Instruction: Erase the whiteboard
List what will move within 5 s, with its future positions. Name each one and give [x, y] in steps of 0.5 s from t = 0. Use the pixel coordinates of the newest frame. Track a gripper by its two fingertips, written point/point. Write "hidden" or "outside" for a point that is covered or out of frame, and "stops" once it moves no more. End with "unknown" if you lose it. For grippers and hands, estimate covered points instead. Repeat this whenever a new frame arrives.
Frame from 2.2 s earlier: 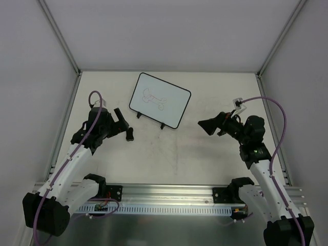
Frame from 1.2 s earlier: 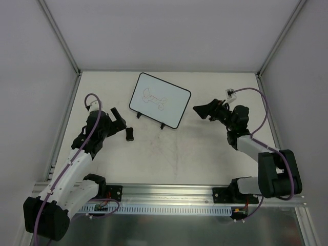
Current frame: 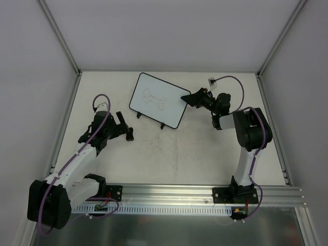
left gripper: [128, 129]/[118, 112] [129, 129]/[122, 110] [136, 130]/[133, 112] [135, 133]/[135, 117] [132, 135]/[132, 125] [132, 135]/[131, 125] [132, 134]/[132, 123] [133, 133]/[133, 119] [135, 131]/[135, 115] [138, 131]/[137, 115] [139, 132]/[139, 116]
right gripper: [180, 97]/[191, 106] [181, 97]/[184, 99] stops

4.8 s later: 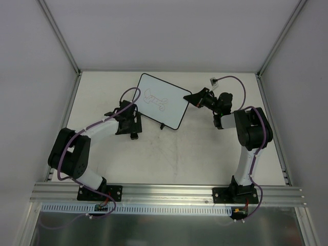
black eraser: [134, 133] [134, 133] [132, 133] [132, 132] [132, 131] [137, 116] [137, 100] [141, 92] [144, 87] [146, 86] [146, 88]
left gripper: [139, 132]/[138, 115] [139, 133]/[139, 117] [136, 133]/[135, 125] [133, 133]/[133, 128] [134, 132]/[133, 127] [138, 117]/[138, 111] [138, 102]/[138, 96] [142, 93]/[142, 88] [144, 89]/[145, 83] [146, 87]/[147, 82] [147, 89]/[147, 84]

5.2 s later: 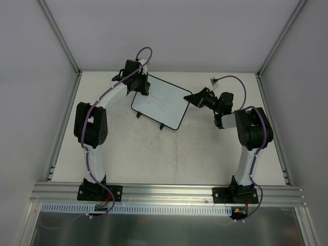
black eraser: [146, 89] [145, 101] [144, 112] [150, 94] [151, 85] [148, 93] [148, 105] [147, 113] [150, 105] [153, 98] [153, 105]
left gripper: [147, 90]/[147, 85] [146, 102]/[146, 97] [145, 113]/[145, 107] [151, 95]/[151, 90] [151, 87]/[152, 82] [149, 95]/[149, 90] [149, 106]/[149, 101] [148, 114]/[148, 109] [150, 106]/[151, 101] [153, 99]/[154, 94] [153, 106]/[154, 100]

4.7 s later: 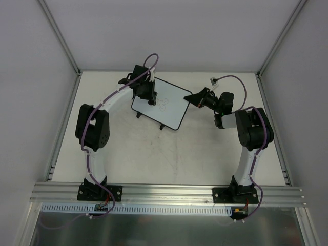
black eraser: [153, 98] [153, 108] [153, 111] [155, 105] [156, 98] [159, 107] [159, 119] [163, 110] [161, 97] [160, 95] [161, 110]
left gripper: [153, 99]/[154, 94] [153, 109]/[154, 104] [154, 112]/[155, 107] [155, 106]/[156, 101] [156, 99]/[157, 94] [159, 108]/[160, 103] [159, 119]/[160, 114] [163, 111]/[164, 106] [162, 98]/[162, 93] [160, 96]/[161, 91] [161, 111]/[163, 106]

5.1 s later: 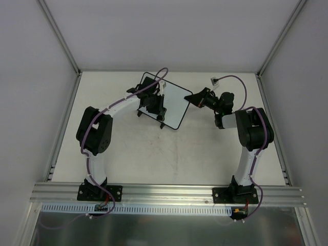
black eraser: [161, 114] [162, 119] [167, 104] [166, 100] [162, 108] [164, 109] [166, 101] [163, 108] [158, 117] [150, 119] [145, 116]
left gripper: [161, 115]/[163, 110] [162, 120]/[164, 115] [167, 105]/[168, 100] [166, 101]/[168, 96] [162, 109]/[164, 104] [163, 110]/[165, 104] [166, 102]/[168, 97] [162, 109]/[164, 103] [158, 118]/[160, 113] [150, 119]/[152, 114] [145, 117]/[146, 112]

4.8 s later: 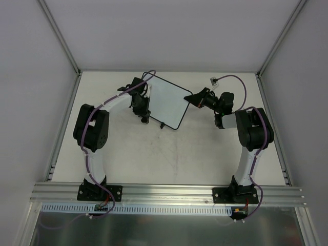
black eraser: [146, 117] [145, 116] [147, 116] [157, 122] [155, 119] [137, 111] [124, 124] [120, 129] stops
left gripper: [146, 117]/[147, 112] [145, 116]/[146, 111] [147, 117]/[149, 112] [157, 123]/[159, 118] [155, 120]/[156, 115] [138, 112]/[137, 106] [124, 124]/[124, 119] [120, 129]/[124, 121] [122, 126]/[123, 111] [126, 119]/[117, 100] [127, 118]/[115, 100]
right gripper: [183, 97]/[186, 99] [184, 97]/[186, 99] [184, 97]/[187, 99] [184, 97]/[187, 99] [184, 97]/[187, 100] [183, 98]/[186, 100] [183, 98]/[186, 100] [183, 98]/[186, 100] [183, 99]/[189, 103] [183, 99]/[195, 107] [185, 98]/[197, 106]

